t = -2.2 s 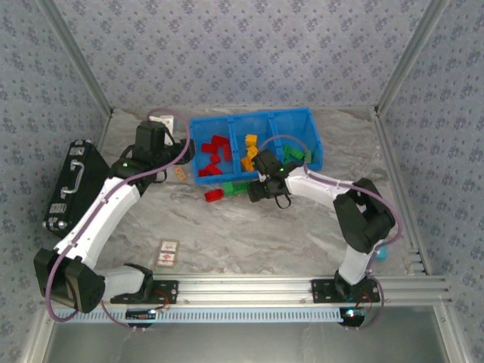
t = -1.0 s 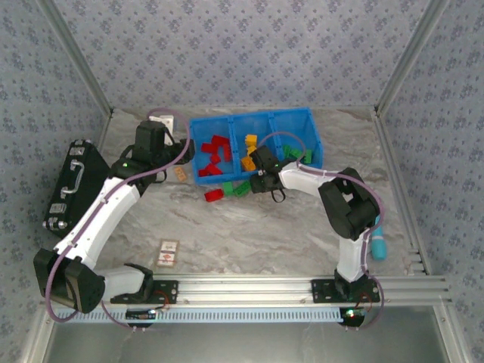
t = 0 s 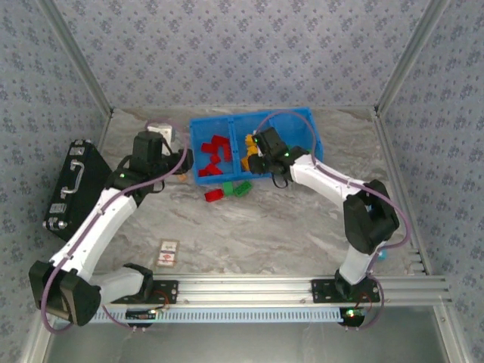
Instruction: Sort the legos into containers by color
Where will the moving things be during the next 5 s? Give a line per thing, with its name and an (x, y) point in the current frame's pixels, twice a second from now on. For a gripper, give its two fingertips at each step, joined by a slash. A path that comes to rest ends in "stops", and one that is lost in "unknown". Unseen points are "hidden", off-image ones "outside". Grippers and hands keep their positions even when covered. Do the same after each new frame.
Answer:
robot's left gripper: (168, 155)/(188, 154) (175, 190)/(194, 189) (190, 201)/(207, 209) (200, 194)/(214, 206) (201, 189)/(214, 201) (204, 186)/(217, 198) (205, 192)/(217, 204) (207, 194)/(217, 203) (208, 197)/(215, 204) (209, 187)/(215, 194) (210, 180)/(219, 189)
robot's right gripper: (254, 163)/(264, 161) (247, 150)/(260, 147) (243, 146)/(258, 143) (249, 147)/(267, 142) (254, 153)/(272, 148) (255, 158)/(274, 153) (255, 158)/(274, 153) (259, 157)/(278, 153) (262, 156)/(281, 151) (264, 164)/(283, 161) (260, 180)/(279, 176)

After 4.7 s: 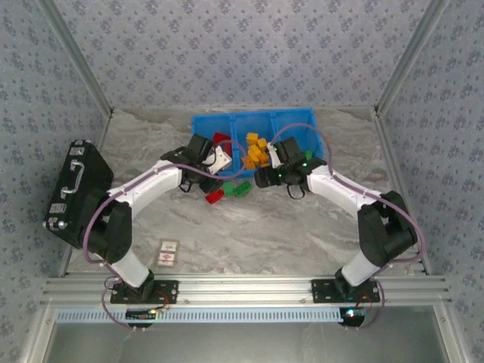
robot's left gripper: (211, 178)/(218, 185) (211, 185)/(221, 194) (212, 191)/(221, 201) (215, 196)/(220, 201) (214, 175)/(220, 179) (205, 153)/(211, 157) (205, 145)/(218, 153) (175, 129)/(193, 134) (158, 145)/(178, 150) (153, 148)/(173, 152) (151, 150)/(171, 155)
robot's right gripper: (260, 178)/(278, 173) (260, 180)/(279, 176) (262, 181)/(281, 176) (264, 180)/(283, 175) (264, 180)/(283, 176) (242, 188)/(260, 181) (223, 188)/(240, 179) (221, 190)/(236, 182) (223, 191)/(236, 184) (224, 191)/(232, 187) (227, 189)/(234, 185)

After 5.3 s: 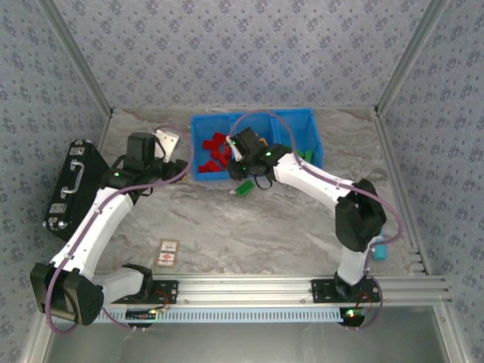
robot's left gripper: (164, 157)/(183, 164) (198, 169)/(213, 181) (221, 191)/(232, 205) (237, 189)/(247, 203) (242, 185)/(252, 197) (242, 188)/(250, 197) (243, 187)/(249, 193) (266, 155)/(272, 161) (286, 135)/(292, 140) (282, 133)/(292, 141) (280, 131)/(292, 139)
robot's right gripper: (233, 170)/(240, 167) (268, 147)/(275, 146) (282, 140)/(289, 139) (288, 141)/(297, 141) (286, 141)/(302, 140) (285, 141)/(301, 140) (286, 136)/(302, 135) (311, 139)/(329, 139) (330, 149)/(349, 152) (333, 149)/(352, 153) (325, 151)/(347, 156)

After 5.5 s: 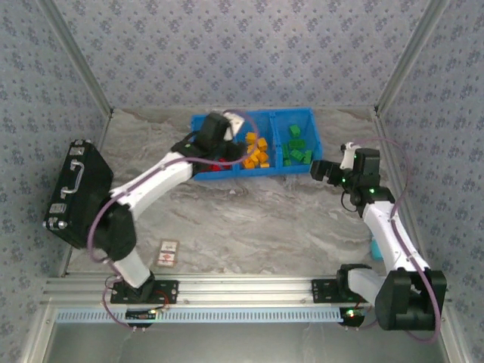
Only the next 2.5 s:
robot's left gripper: (224, 136)/(241, 145) (114, 177)/(141, 172) (128, 187)/(151, 181) (133, 176)/(159, 172) stops
robot's right gripper: (315, 165)/(340, 169) (317, 169)/(345, 173) (317, 181)/(344, 182) (325, 176)/(352, 179) (321, 171)/(347, 172) (322, 173)/(347, 174)

